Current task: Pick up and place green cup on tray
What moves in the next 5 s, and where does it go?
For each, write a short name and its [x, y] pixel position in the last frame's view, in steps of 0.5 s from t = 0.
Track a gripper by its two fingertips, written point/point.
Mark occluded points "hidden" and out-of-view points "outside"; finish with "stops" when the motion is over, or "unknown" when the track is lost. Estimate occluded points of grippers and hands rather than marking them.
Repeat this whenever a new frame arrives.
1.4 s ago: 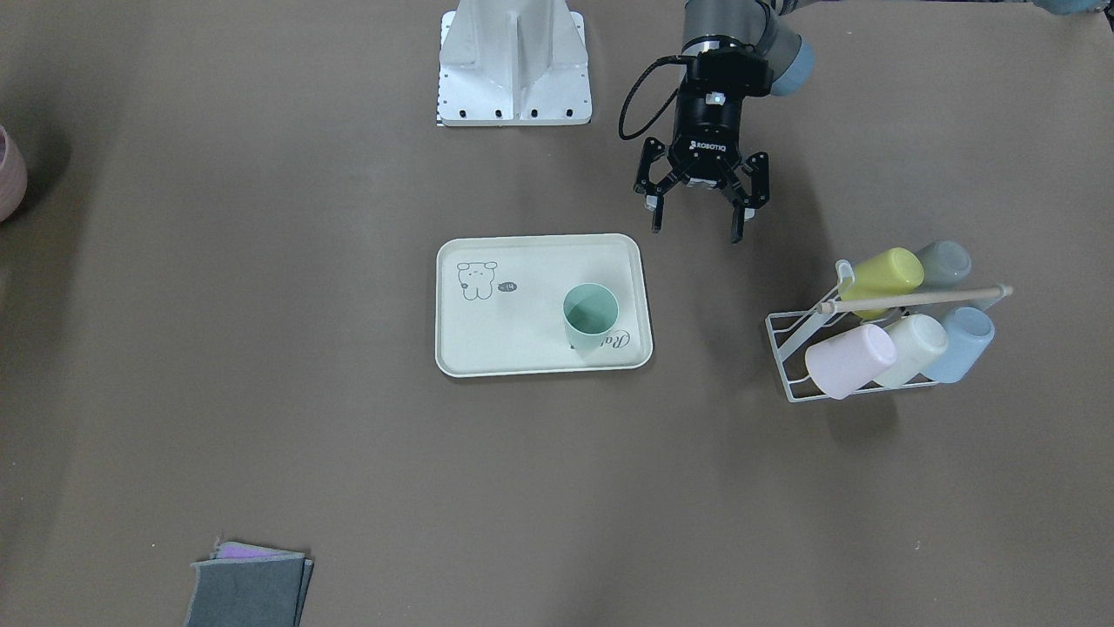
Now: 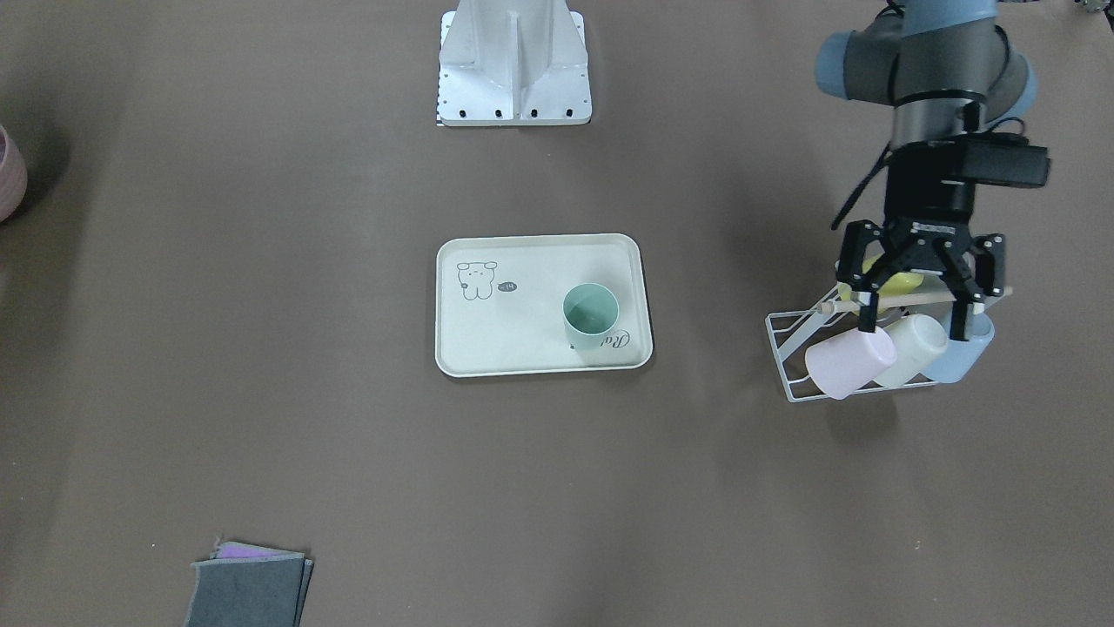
robot's left gripper: [950, 338]/[864, 329] outside/[1080, 374] outside outside outside outside outside outside outside outside outside

